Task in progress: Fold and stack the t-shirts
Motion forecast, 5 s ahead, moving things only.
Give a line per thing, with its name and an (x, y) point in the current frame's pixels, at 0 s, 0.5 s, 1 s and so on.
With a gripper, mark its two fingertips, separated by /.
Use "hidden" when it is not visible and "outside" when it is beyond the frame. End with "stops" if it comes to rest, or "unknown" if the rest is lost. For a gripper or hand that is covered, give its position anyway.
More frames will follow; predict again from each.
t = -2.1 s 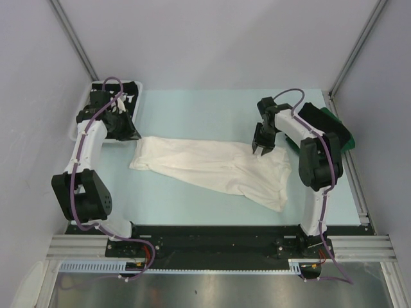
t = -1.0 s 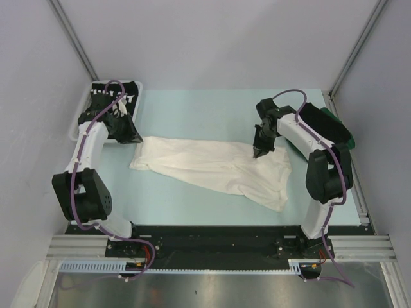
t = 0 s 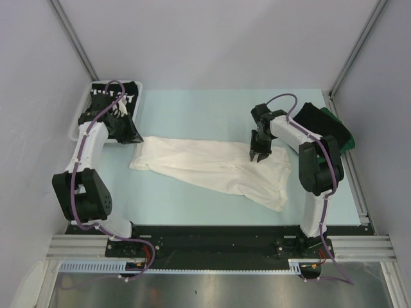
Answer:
robot's right gripper: (252, 160)/(257, 161) (254, 161)/(254, 161) (251, 163)/(251, 163) (246, 181)/(246, 181) (235, 182)/(235, 182) (230, 189)/(231, 189) (238, 171)/(242, 172) (251, 168)/(254, 168) (256, 181)/(259, 181) (252, 191)/(255, 191) (262, 175)/(265, 175)

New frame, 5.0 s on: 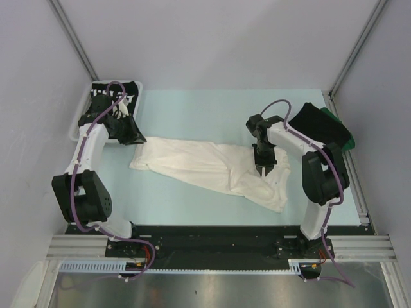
robot's right gripper: (262, 175)/(265, 175) (263, 179)/(265, 178) (259, 192)/(261, 192) (258, 194)/(262, 194) (268, 171)/(274, 170) (272, 166)/(284, 166) (275, 161)/(286, 161) (275, 161)/(286, 162) (272, 145)/(284, 147) (276, 159)/(288, 160) (278, 166)/(290, 168)

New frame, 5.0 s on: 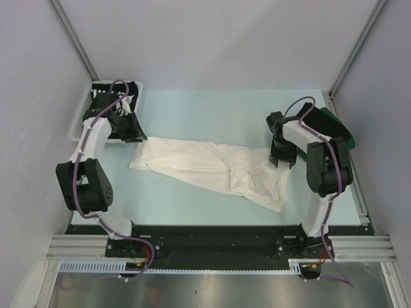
white t-shirt: (220, 169) (220, 169) (220, 169) (220, 169) (221, 167) (222, 164) (223, 161) (222, 157) (222, 152) (218, 146) (218, 145)
robot's left gripper: (143, 140)/(147, 139) (143, 140)/(147, 138) (143, 140)/(147, 139) (143, 140)/(146, 139) (142, 140)/(146, 138) (141, 140)/(145, 139) (140, 140)/(144, 139) (140, 140)/(144, 139) (140, 141)/(144, 140) (141, 145)/(145, 143) (140, 151)/(146, 149)
robot's right gripper: (278, 166)/(290, 167) (280, 169)/(283, 169) (281, 169)/(281, 169) (281, 169)/(281, 169) (281, 169)/(281, 169) (283, 163)/(283, 163) (282, 148)/(282, 148) (276, 139)/(276, 139) (272, 130)/(272, 130) (262, 119)/(262, 119) (263, 113)/(264, 113)

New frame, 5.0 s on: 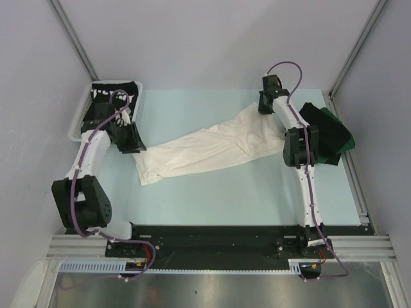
white t-shirt: (218, 145) (218, 145) (218, 145) (218, 145) (218, 145) (218, 145) (218, 145) (218, 145) (221, 148) (224, 153) (227, 157)
robot's left gripper: (140, 151)/(146, 149) (139, 162)/(146, 159) (143, 177)/(151, 174) (142, 180)/(149, 177) (141, 183)/(150, 179) (140, 182)/(149, 178) (140, 181)/(148, 178) (146, 181)/(147, 181) (160, 185)/(160, 185) (176, 193)/(176, 193) (190, 215)/(190, 215)
robot's right gripper: (263, 113)/(264, 113) (261, 94)/(267, 94) (262, 91)/(269, 91) (267, 95)/(274, 95) (271, 96)/(278, 97) (275, 99)/(283, 100) (277, 100)/(285, 100) (281, 96)/(289, 97) (281, 96)/(289, 97) (281, 87)/(290, 88) (279, 89)/(288, 91)

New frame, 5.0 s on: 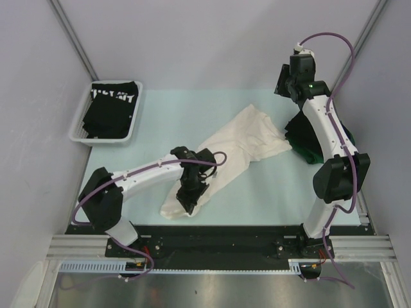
white t-shirt: (227, 157) (224, 167) (219, 175) (219, 176) (219, 176) (219, 176) (219, 175) (218, 169) (219, 160) (219, 155) (220, 153)
robot's left gripper: (190, 213)/(190, 213) (175, 229)/(175, 229) (184, 219)/(187, 221) (192, 187)/(198, 190) (185, 165)/(192, 166) (184, 166)/(191, 167) (181, 164)/(188, 166) (177, 166)/(184, 167) (175, 171)/(182, 172) (176, 172)/(183, 173) (176, 177)/(182, 178)
robot's right gripper: (279, 89)/(288, 91) (280, 87)/(289, 89) (276, 89)/(285, 91) (264, 111)/(273, 113) (259, 124)/(268, 126) (257, 131)/(266, 133) (259, 131)/(259, 131) (252, 120)/(252, 120) (248, 111)/(248, 111) (243, 103)/(243, 103) (239, 98)/(248, 99)

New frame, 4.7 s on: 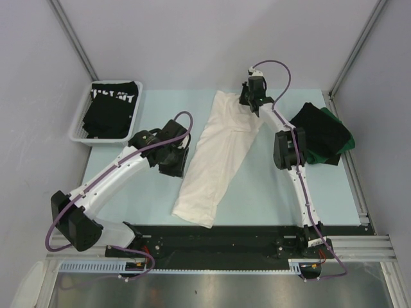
robot's left gripper: (175, 175)/(182, 176) (177, 177)/(184, 179) (185, 189)/(192, 189) (199, 204)/(205, 206) (199, 191)/(205, 194) (194, 191)/(201, 193) (193, 192)/(200, 194) (190, 193)/(197, 195) stops
robot's right gripper: (241, 98)/(241, 98) (239, 96)/(252, 97) (245, 89)/(261, 90) (252, 109)/(268, 111) (251, 120)/(265, 122) (248, 127)/(260, 129) (253, 119)/(266, 122) (256, 118)/(269, 119) (260, 119)/(272, 120) (267, 115)/(269, 116) (264, 114)/(266, 115)

